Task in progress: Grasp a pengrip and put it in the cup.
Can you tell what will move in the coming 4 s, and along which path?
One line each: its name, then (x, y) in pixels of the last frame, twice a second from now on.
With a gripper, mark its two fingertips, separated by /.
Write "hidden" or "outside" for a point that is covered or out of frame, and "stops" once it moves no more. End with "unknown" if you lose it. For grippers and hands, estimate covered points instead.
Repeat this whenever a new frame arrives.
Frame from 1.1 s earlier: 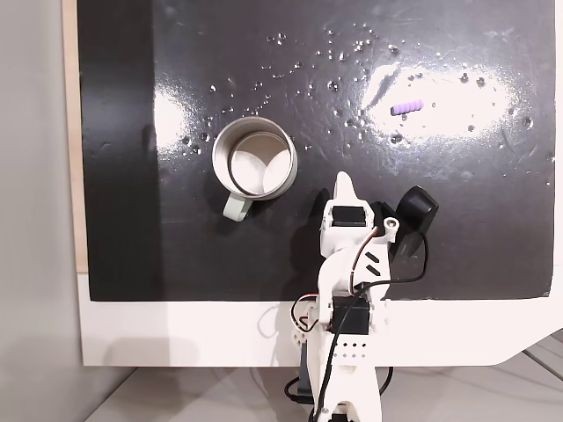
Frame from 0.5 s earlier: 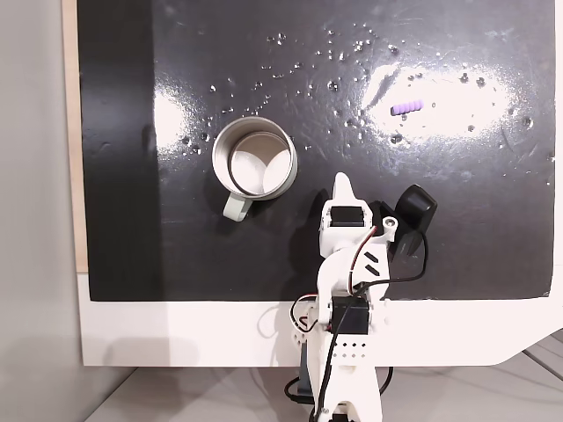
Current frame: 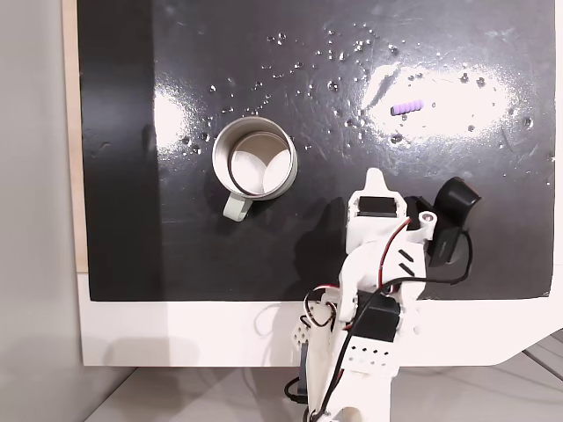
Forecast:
gripper: (374, 181)/(374, 181) (407, 139)/(409, 131) (408, 131)/(413, 101) (405, 129)/(408, 102) (404, 132)/(404, 131) (389, 108)/(389, 107) (286, 132)/(285, 131) (245, 169)/(245, 168) unknown

